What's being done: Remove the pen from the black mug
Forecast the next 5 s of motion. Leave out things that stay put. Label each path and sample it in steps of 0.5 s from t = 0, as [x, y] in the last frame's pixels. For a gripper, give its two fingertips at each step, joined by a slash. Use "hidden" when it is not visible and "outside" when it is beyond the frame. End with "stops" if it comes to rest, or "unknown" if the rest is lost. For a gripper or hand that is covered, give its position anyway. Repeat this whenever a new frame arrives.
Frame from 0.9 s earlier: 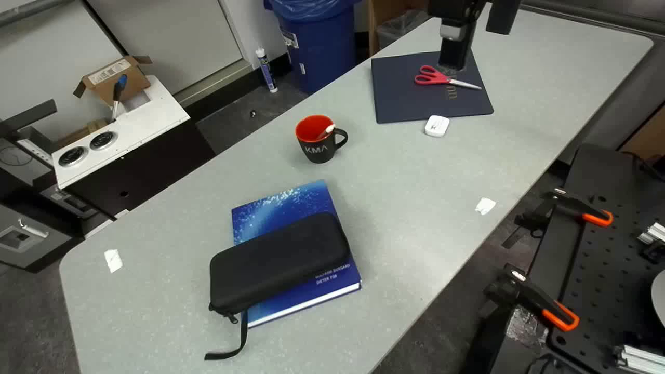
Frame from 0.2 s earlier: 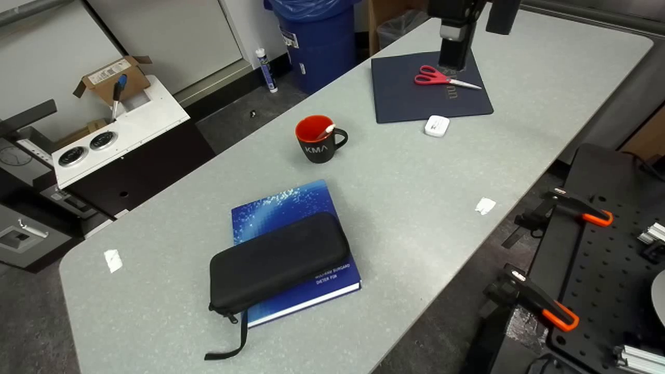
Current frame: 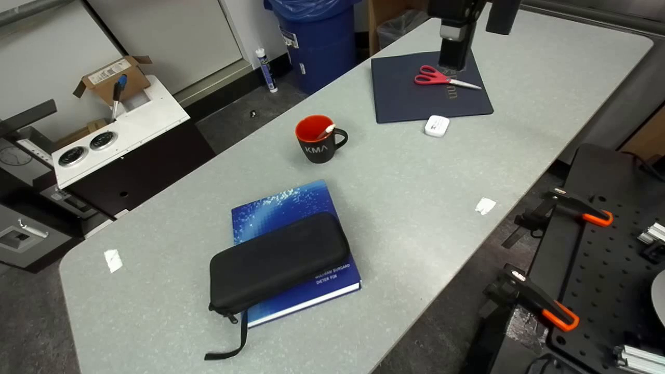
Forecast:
white and grey pen: [321, 136] [321, 136] [321, 136] [321, 136] [321, 136] [321, 136] [321, 136] [320, 137] [325, 130] [335, 115] [349, 115]
robot gripper: [448, 74]/[456, 68] [438, 72]/[448, 65] [353, 42]/[368, 30] [344, 69]/[367, 56] [335, 96]/[366, 81] [325, 122]/[365, 106] [313, 134]/[348, 117] [321, 132]/[336, 124] [331, 121]/[336, 118] [341, 104]/[346, 102] [352, 103]/[360, 99]

